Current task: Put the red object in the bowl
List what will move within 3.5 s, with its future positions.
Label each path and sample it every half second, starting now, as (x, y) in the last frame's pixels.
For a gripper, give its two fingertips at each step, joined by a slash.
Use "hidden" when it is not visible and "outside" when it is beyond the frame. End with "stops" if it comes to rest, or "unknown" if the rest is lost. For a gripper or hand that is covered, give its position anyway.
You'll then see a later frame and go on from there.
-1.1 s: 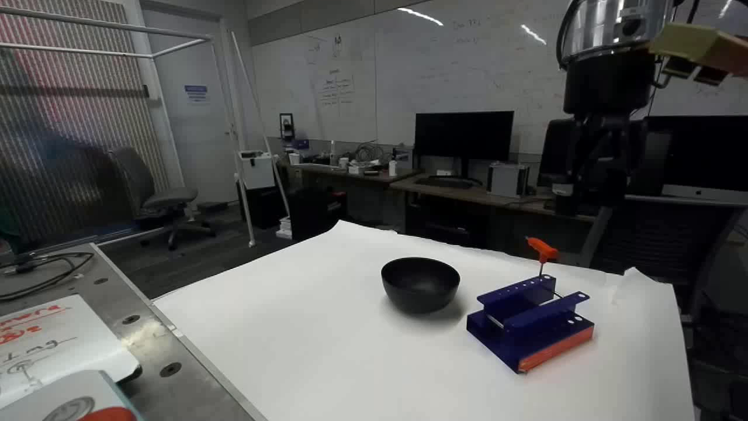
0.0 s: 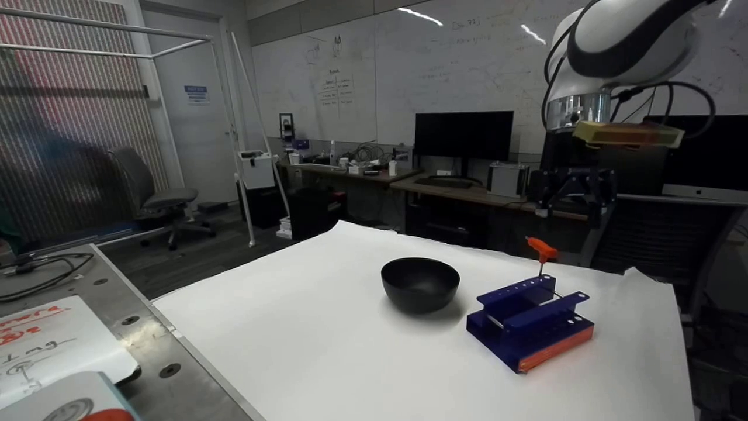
red T-handle hex key: (541, 264) (541, 265) (542, 266) (547, 248) (532, 200) (483, 206) (452, 240) (442, 265)
gripper: (592, 230)/(548, 233) (565, 257)/(527, 259) (552, 267)/(537, 268) (553, 253)/(545, 254) (549, 189)/(541, 188) (488, 200)/(480, 196) (454, 255)/(446, 251) (438, 271)/(422, 263)

